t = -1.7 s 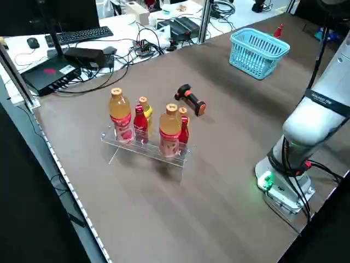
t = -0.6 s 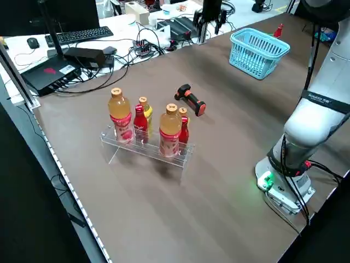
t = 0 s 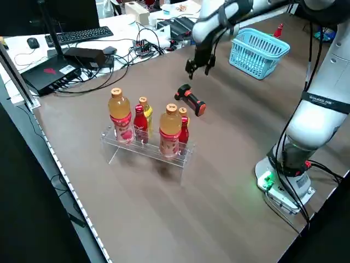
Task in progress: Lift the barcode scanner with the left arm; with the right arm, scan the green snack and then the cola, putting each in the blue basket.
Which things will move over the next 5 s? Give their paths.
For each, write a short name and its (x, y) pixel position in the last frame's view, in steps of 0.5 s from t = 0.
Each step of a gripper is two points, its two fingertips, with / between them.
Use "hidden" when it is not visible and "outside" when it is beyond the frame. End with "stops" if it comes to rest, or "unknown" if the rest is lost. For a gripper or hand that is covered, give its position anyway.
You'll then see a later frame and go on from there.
black and orange barcode scanner: (190, 100) (190, 100) (190, 100) (190, 100) (190, 99) (190, 95) (189, 92) (194, 82) (203, 64) (213, 46) (224, 35)
left gripper: (190, 78)/(207, 75) (187, 88)/(204, 84) (185, 98)/(201, 94) (186, 101)/(197, 97) (187, 100)/(194, 97) (187, 97)/(194, 94) (187, 93)/(193, 90) (191, 83)/(198, 80) (200, 65)/(207, 62) (210, 47)/(217, 44) (220, 36)/(227, 33)
right gripper: outside outside outside outside (269, 34)/(281, 33) (269, 35)/(278, 34) (268, 35)/(276, 35) (267, 36)/(274, 36) outside outside outside

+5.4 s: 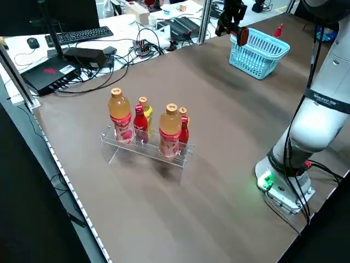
black and orange barcode scanner: (232, 31) (240, 29) (240, 28) hidden hidden hidden hidden hidden hidden hidden hidden
left gripper: (229, 32)/(236, 29) (236, 31)/(242, 27) (236, 31)/(241, 25) outside outside outside outside outside outside outside outside

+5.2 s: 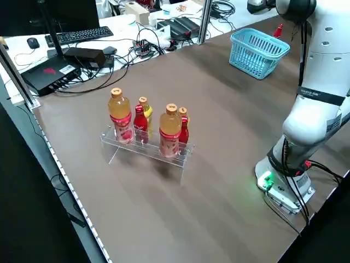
black and orange barcode scanner: hidden hidden hidden (255, 17) (247, 23) (232, 33) (230, 34) stops
green snack packet: hidden hidden hidden (259, 27) (259, 32) (259, 41) hidden hidden hidden hidden hidden
left gripper: outside outside outside (251, 19)/(256, 15) (243, 25)/(248, 20) (228, 35)/(234, 31) (226, 36)/(232, 31) stops
right gripper: outside outside outside (257, 24)/(262, 25) (256, 28)/(262, 30) (255, 37)/(261, 39) outside outside outside outside (276, 26)/(286, 28)

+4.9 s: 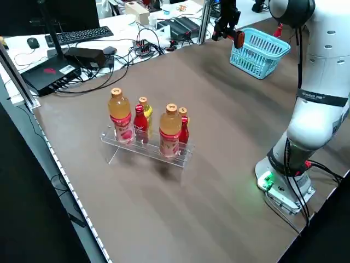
black and orange barcode scanner: (228, 34) (228, 34) (228, 34) (227, 34) (229, 32) (236, 25) (244, 19) (251, 18) (259, 17) stops
small red cola bottle: (277, 35) (277, 35) (277, 34) (276, 32) (274, 28) (272, 24) (270, 21) hidden hidden hidden hidden
left gripper: (225, 37)/(231, 31) (225, 37)/(231, 32) (225, 37)/(231, 32) (224, 37)/(230, 31) (225, 35)/(231, 29) (233, 27)/(239, 22) (241, 21)/(247, 17) (248, 19)/(255, 15) (256, 18)/(263, 14) stops
right gripper: (276, 26)/(286, 28) (277, 27)/(285, 29) (278, 27)/(284, 29) (276, 24)/(282, 25) (275, 20)/(281, 22) (273, 16)/(279, 18) (272, 13)/(277, 15) outside outside outside outside

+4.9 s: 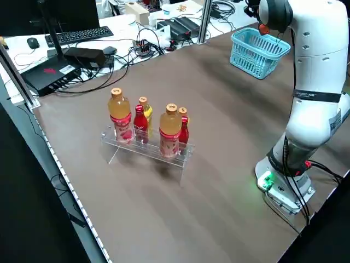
black and orange barcode scanner: (258, 19) (258, 17) (259, 15) (253, 17) (233, 28) (214, 41) (199, 63) (197, 75) (195, 84) stops
small red cola bottle: hidden hidden hidden hidden hidden (267, 39) (268, 51) (268, 53) stops
left gripper: (255, 20)/(262, 16) (256, 18)/(262, 14) (256, 16)/(262, 12) (249, 18)/(256, 15) (230, 29)/(236, 25) (210, 43)/(216, 39) (196, 65)/(202, 60) (194, 77)/(200, 72) (191, 83)/(198, 79) (183, 72)/(194, 69) (178, 59)/(194, 58)
right gripper: outside outside outside outside outside (267, 31)/(273, 32) (266, 42)/(273, 44) (266, 43)/(277, 45) (265, 44)/(279, 47) outside outside

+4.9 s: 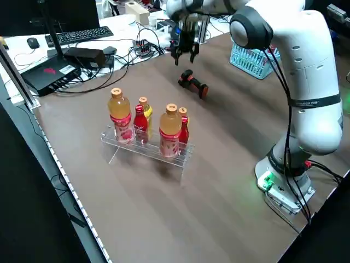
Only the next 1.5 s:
left gripper: (177, 65)/(192, 62) (183, 45)/(199, 44) (190, 26)/(207, 26) (196, 8)/(214, 9)

